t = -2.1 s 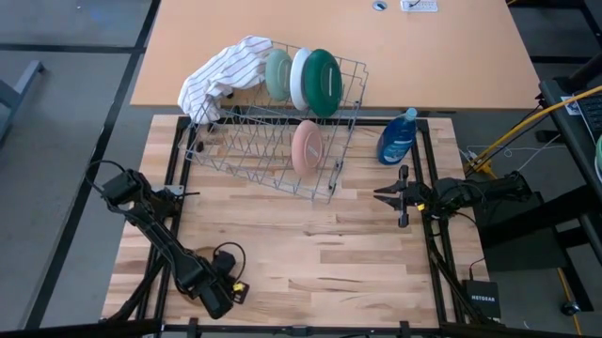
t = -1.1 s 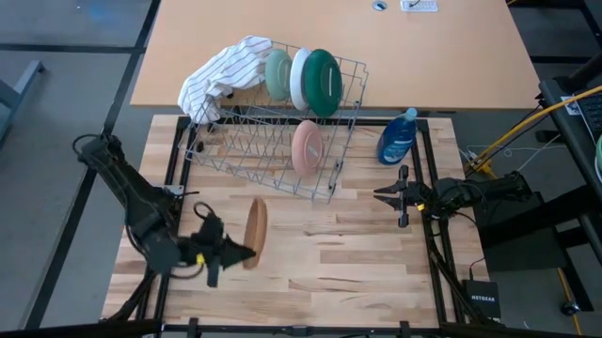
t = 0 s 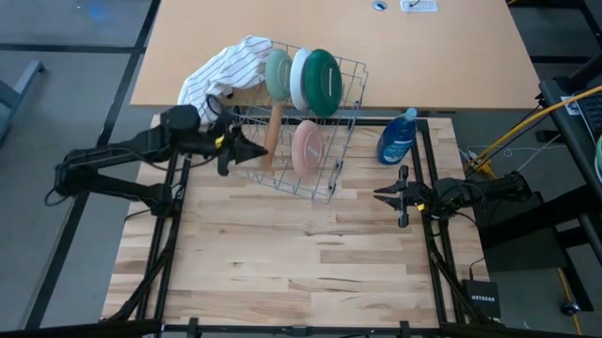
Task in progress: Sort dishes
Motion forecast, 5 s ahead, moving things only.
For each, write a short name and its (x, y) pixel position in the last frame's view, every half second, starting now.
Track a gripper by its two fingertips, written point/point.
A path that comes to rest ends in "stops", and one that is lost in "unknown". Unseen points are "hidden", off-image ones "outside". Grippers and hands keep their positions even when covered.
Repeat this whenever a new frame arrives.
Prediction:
brown plate: (272, 137) (273, 134) (273, 132) (274, 131) (277, 134) (280, 138) (283, 140) stops
robot's left gripper: (268, 153)/(268, 153) (267, 139)/(267, 139) (261, 134)/(261, 134) (268, 139)/(268, 139) (266, 138)/(266, 138) (270, 143)/(270, 143) (281, 151)/(281, 151) (282, 139)/(282, 139) (281, 131)/(281, 131) (278, 129)/(278, 127) (272, 121)/(271, 120)

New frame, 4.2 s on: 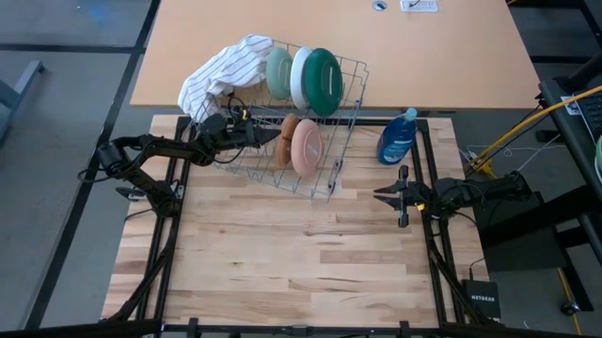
robot's left gripper: (281, 132)/(281, 131) (275, 126)/(275, 124) (270, 115)/(269, 114) (276, 130)/(273, 131) (258, 127)/(254, 130) (226, 145)/(225, 147) (222, 170)/(222, 171) (231, 175)/(231, 177) (234, 179)/(234, 181) stops

